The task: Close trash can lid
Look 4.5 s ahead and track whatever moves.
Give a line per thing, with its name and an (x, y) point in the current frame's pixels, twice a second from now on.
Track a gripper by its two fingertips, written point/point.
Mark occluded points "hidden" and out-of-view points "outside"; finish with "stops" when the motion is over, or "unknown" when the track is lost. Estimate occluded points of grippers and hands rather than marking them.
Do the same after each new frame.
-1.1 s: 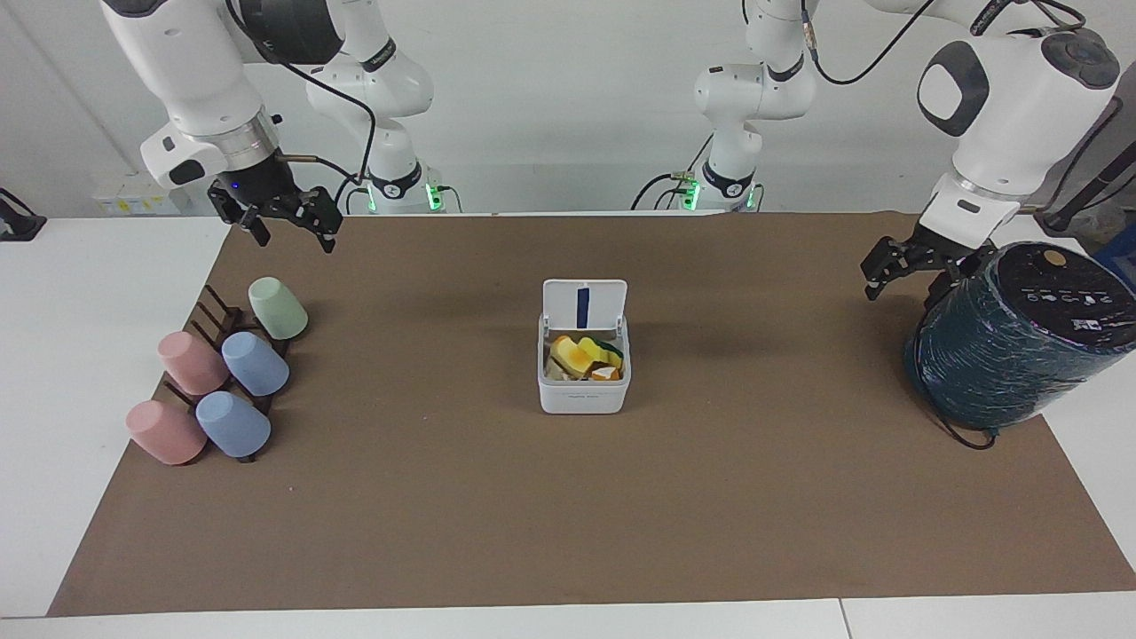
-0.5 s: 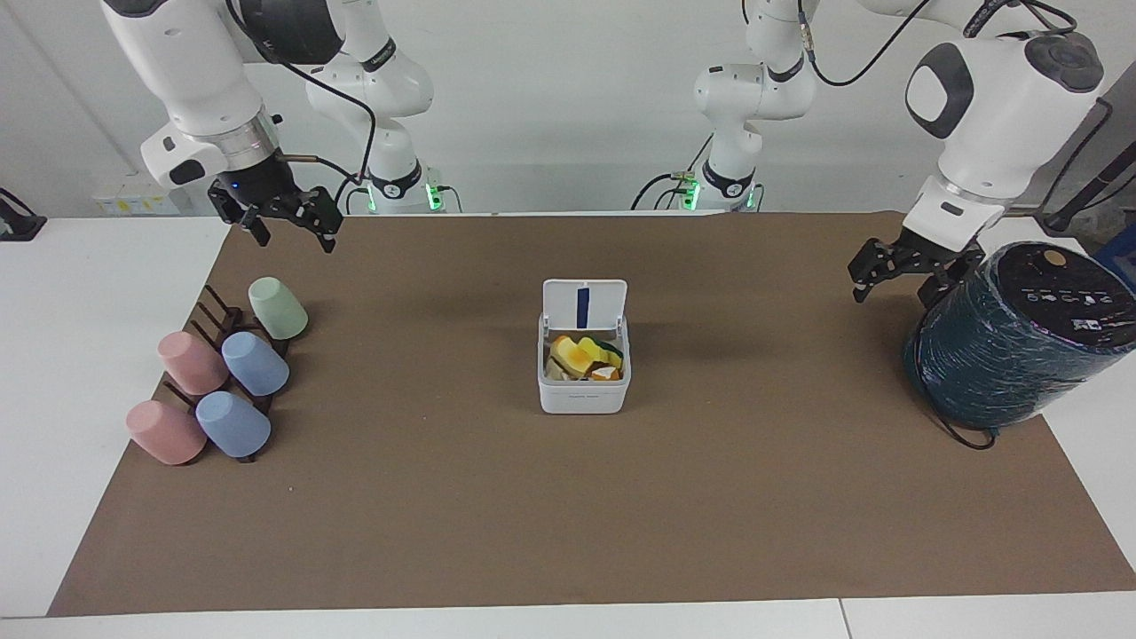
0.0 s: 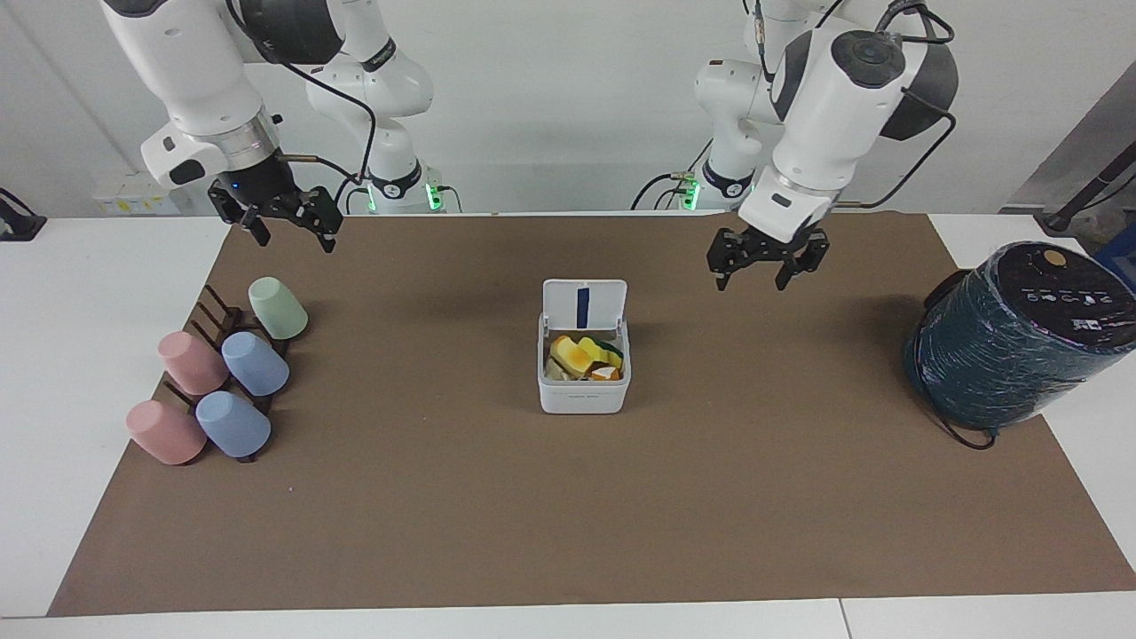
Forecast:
white trash can lid: (584, 305) (584, 305) (584, 305) (584, 305) (583, 324) (582, 346) stops
right gripper: (721, 289)/(781, 289) (631, 260)/(639, 260) (618, 258)/(624, 258) (603, 271)/(608, 271) (588, 309)/(594, 309) (579, 350)/(584, 350) (580, 362)/(586, 362) (607, 359)/(613, 359) (755, 342)/(760, 342) (898, 288)/(904, 288)

